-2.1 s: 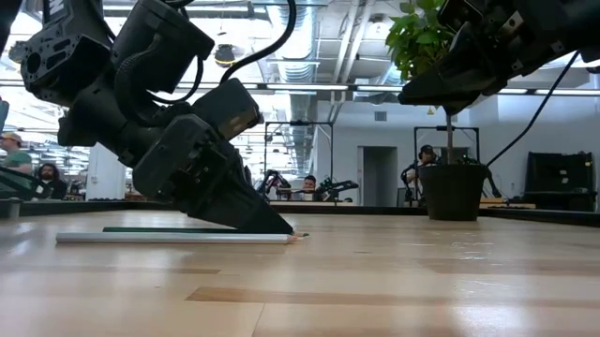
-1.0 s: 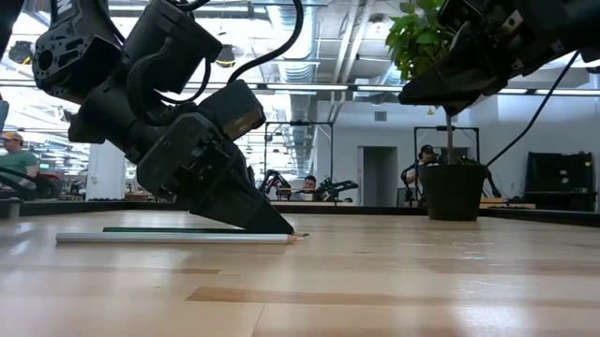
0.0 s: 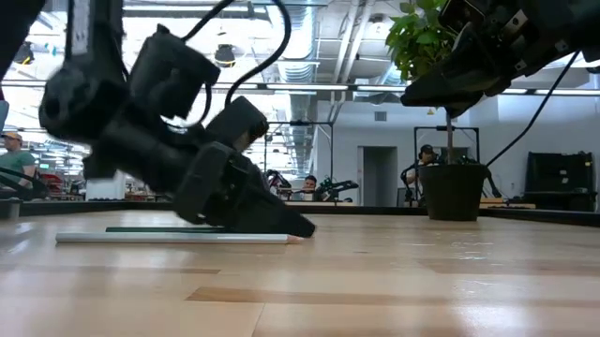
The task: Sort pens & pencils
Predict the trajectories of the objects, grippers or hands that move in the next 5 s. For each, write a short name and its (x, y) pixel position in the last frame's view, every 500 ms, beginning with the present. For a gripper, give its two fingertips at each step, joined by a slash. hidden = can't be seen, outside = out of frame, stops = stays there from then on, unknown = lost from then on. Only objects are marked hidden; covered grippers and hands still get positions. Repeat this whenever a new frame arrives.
robot's left gripper: (304, 246)/(305, 248) (296, 253)/(295, 255) stops

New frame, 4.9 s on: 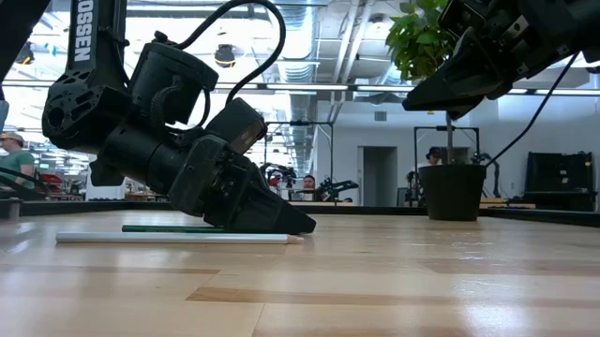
green pencil: (217, 230) (215, 228) (222, 225) (229, 222) (219, 156) (205, 74) (201, 45) (130, 20) hidden hidden hidden
robot's left gripper: (293, 256)/(293, 256) (292, 242)/(292, 242) (298, 236)/(298, 236) (317, 234)/(317, 234) (326, 179)/(326, 178) (288, 48)/(288, 47) (283, 35)/(282, 35) outside outside outside outside
robot's right gripper: (410, 100)/(405, 107) (410, 101)/(405, 108) (410, 101)/(405, 108) (411, 101)/(405, 108) (411, 103)/(406, 110) (412, 104)/(407, 111) (412, 104)/(407, 111) (412, 104)/(407, 111) (410, 101)/(406, 109) (402, 81)/(398, 90) (401, 78)/(397, 88)

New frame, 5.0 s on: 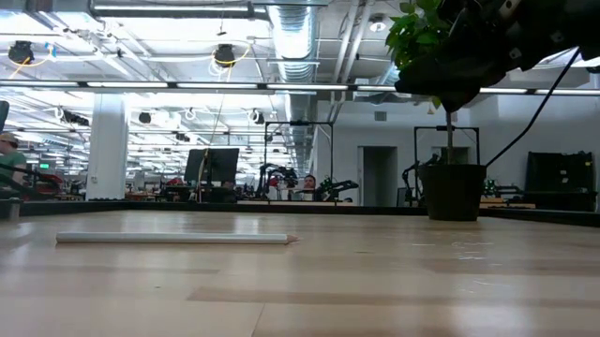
robot's left gripper: outside outside outside outside (175, 6)/outside (242, 71)/(238, 65) (260, 132)/(256, 126) (243, 148)/(237, 138) (244, 137)/(238, 125) (254, 188)/(250, 181) (269, 198)/(267, 192)
robot's right gripper: (401, 78)/(397, 88) (401, 78)/(397, 88) (401, 78)/(397, 88) (401, 78)/(397, 88) (402, 80)/(397, 89) (409, 98)/(404, 105) (413, 108)/(408, 114) (406, 111)/(402, 117) stops

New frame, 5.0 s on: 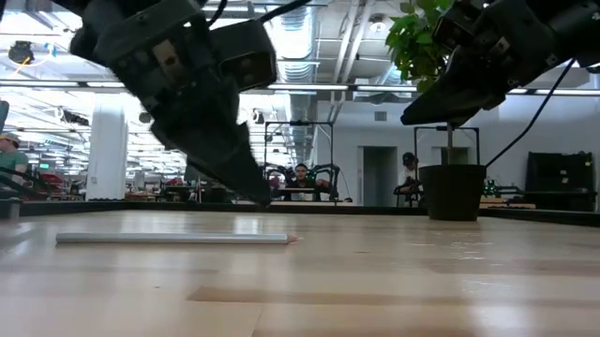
robot's left gripper: (269, 198)/(267, 192) (254, 217)/(253, 215) (250, 234)/(249, 232) (258, 243)/(257, 243) (262, 246)/(262, 247) (269, 265)/(270, 268) (261, 274)/(263, 277) (261, 278)/(262, 283) (267, 276)/(269, 280) (270, 278)/(272, 282) (266, 282)/(267, 285)

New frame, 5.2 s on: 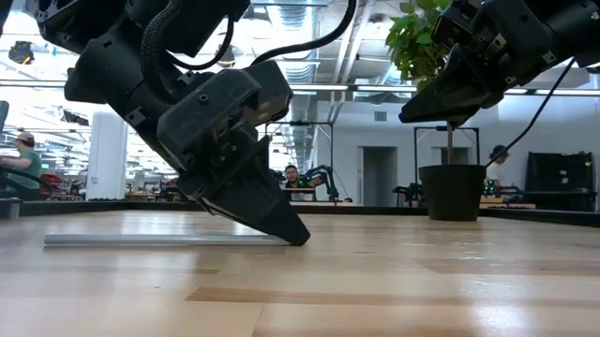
white pencil: (172, 240) (175, 240) (172, 238) (144, 234) (162, 212) (178, 167) (206, 99) (187, 81) (100, 45) hidden hidden
robot's left gripper: (268, 283)/(268, 283) (272, 278)/(272, 279) (265, 266)/(265, 266) (246, 235)/(246, 235) (258, 207)/(258, 207) (267, 167)/(267, 167) (287, 104)/(287, 104) (278, 84)/(278, 84) (200, 57)/(200, 57) outside outside

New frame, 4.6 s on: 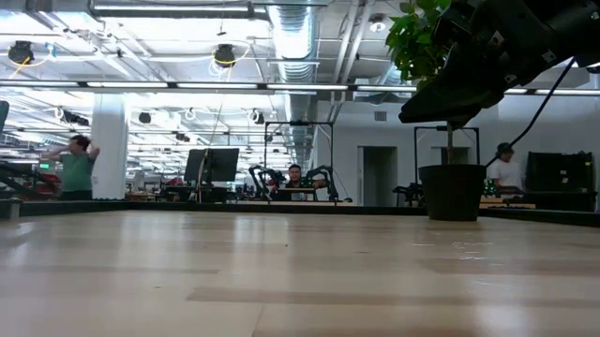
robot's left gripper: outside outside outside outside outside outside outside (224, 10)/(225, 10) (289, 16)/(290, 14) outside outside
robot's right gripper: (404, 112)/(401, 119) (401, 106)/(399, 114) (395, 105)/(394, 113) (394, 104)/(393, 111) (395, 104)/(393, 112) (394, 104)/(393, 111) (395, 104)/(393, 111) (398, 93)/(395, 100) (436, 75)/(430, 82) (477, 52)/(466, 62) (528, 19)/(508, 35)

